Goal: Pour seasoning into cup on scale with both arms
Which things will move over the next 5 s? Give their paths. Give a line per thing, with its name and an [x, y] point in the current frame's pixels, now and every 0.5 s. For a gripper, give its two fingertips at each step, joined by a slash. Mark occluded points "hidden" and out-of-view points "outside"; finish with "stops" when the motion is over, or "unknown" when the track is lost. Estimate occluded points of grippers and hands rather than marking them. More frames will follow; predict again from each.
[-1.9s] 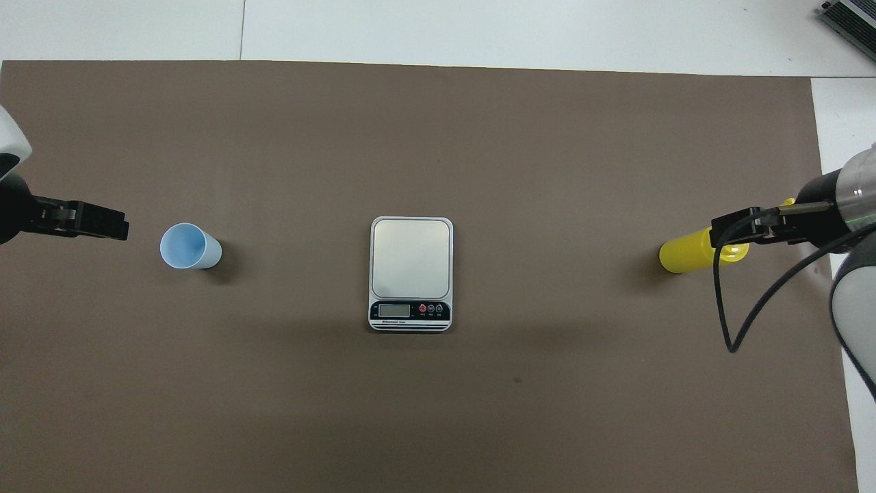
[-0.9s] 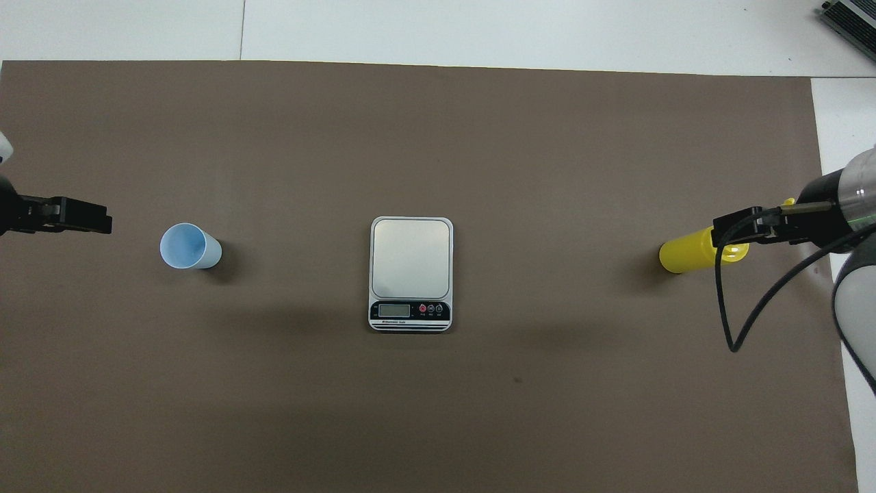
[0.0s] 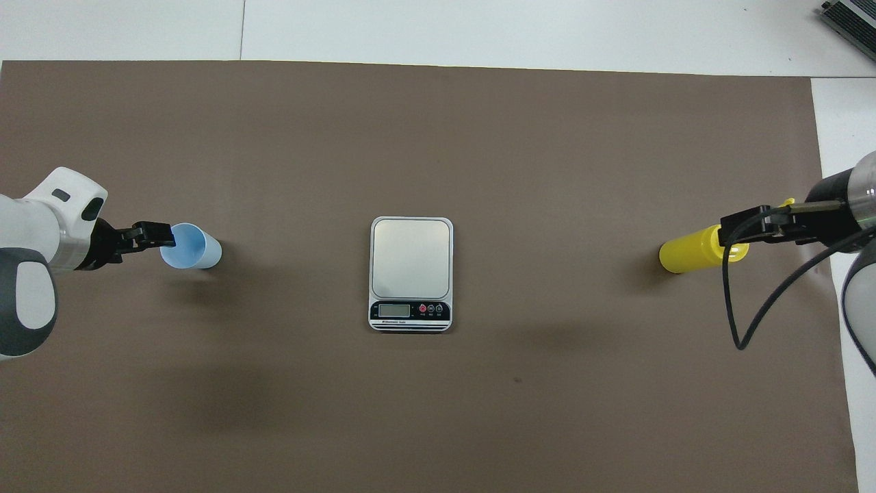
blue cup: [190, 246] [190, 246] [191, 246] [185, 231] [224, 216] [323, 230] [385, 246] [406, 257] stops
robot's left gripper: [165, 237]/[115, 253] [183, 242]/[136, 260] [187, 248]/[164, 256] [169, 239]/[167, 239] [191, 217]/[189, 217] [311, 235]/[309, 235] [365, 249]/[363, 250] [385, 259]/[384, 259] [393, 259]/[392, 259] [392, 256]/[390, 256] [406, 253]/[373, 256]
robot's right gripper: [795, 235]/[723, 237] [795, 235]/[723, 237] [795, 235]/[723, 237] [795, 235]/[723, 237] [795, 235]/[723, 237] [795, 235]/[723, 237] [796, 235]/[724, 237] [797, 236]/[726, 234] [798, 225]/[738, 209] [848, 209]/[787, 172] outside/[850, 151]

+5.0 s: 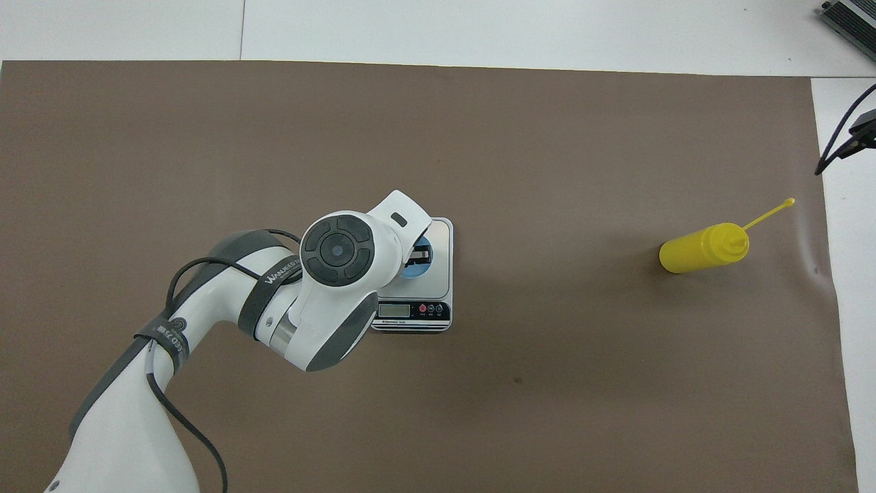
yellow squeeze bottle: [704, 248] [704, 248] [704, 248] [704, 248] [702, 247] [697, 246] [698, 250] [686, 248] [646, 217] [552, 196] [494, 200]
robot's left gripper: [405, 254]/[375, 256] [353, 217]/[297, 224] [264, 214]/[201, 214] [191, 225]/[124, 219] [131, 229]/[55, 222] [104, 239]/[25, 231] [108, 243]/[29, 234] [107, 240]/[31, 233] stops
robot's right gripper: outside/[850, 153] outside/[847, 153] [834, 215]/[807, 168] [774, 241]/[760, 193] [734, 259]/[728, 211] [706, 263]/[704, 215] [695, 274]/[693, 228] [670, 265]/[667, 233] [634, 231]/[634, 203] [555, 216]/[555, 188] [508, 212]/[507, 184]

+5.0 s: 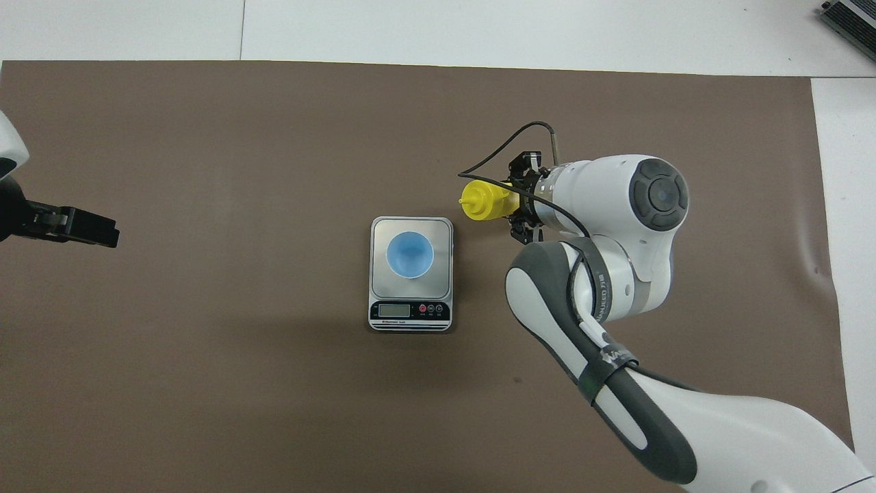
yellow squeeze bottle: [494, 200] [489, 203] [491, 192] [487, 177] [480, 166] [469, 167] [469, 165] [483, 161] [513, 158] [552, 162] [594, 179]
robot's right gripper: [510, 212]/[509, 184] [499, 212]/[492, 185] [500, 194]/[487, 169] [498, 178]/[478, 157] [482, 176]/[456, 160] [481, 176]/[455, 161] [481, 171]/[457, 153] [493, 169]/[478, 142] [529, 179]/[525, 148] [558, 189]/[559, 158] [596, 201]/[598, 171]

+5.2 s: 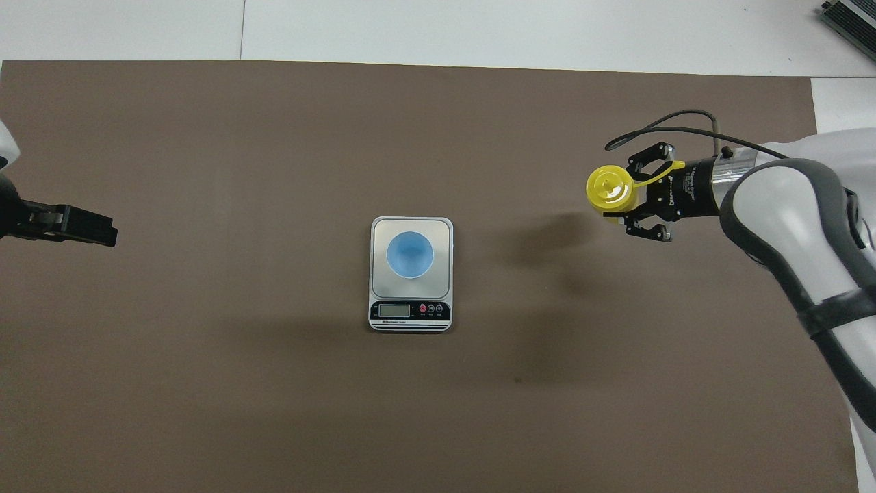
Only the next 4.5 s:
yellow squeeze bottle: [612, 190] [650, 222] [651, 233] [645, 241] stops
robot's right gripper: [609, 214]/[610, 185] [642, 243]/[641, 215] [637, 255]/[635, 227] [650, 263]/[648, 212] [696, 260]/[693, 210] [769, 246]/[747, 199] [795, 230]/[745, 194] [744, 246]/[680, 231] [805, 220]/[731, 211] [812, 221]/[735, 216]

